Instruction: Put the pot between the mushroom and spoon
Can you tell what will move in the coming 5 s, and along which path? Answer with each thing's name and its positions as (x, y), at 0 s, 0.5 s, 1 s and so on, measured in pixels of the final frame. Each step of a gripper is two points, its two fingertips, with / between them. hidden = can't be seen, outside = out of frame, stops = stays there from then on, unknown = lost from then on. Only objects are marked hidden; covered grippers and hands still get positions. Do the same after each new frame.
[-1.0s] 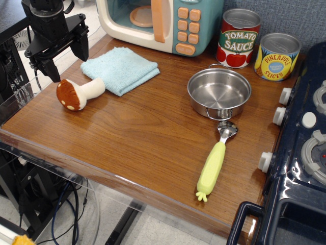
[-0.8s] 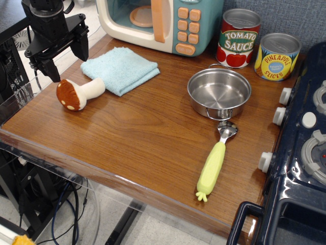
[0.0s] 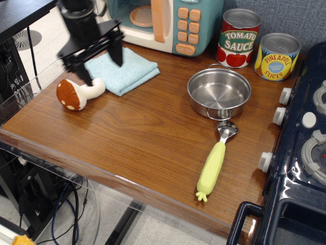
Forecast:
silver metal pot: (219, 93) (219, 93) (219, 93) (219, 92) (220, 90) (185, 82) (139, 88) (122, 122) (119, 129) stops
black robot gripper: (90, 85)/(120, 65) (133, 80)/(166, 66) (168, 91)/(202, 83) (178, 99)/(203, 93) (189, 104)/(198, 97) (154, 100)/(162, 92) (108, 110)/(117, 101) (92, 144)/(100, 136) (86, 156)/(103, 146) (75, 145)/(107, 132) (69, 128)/(111, 112)

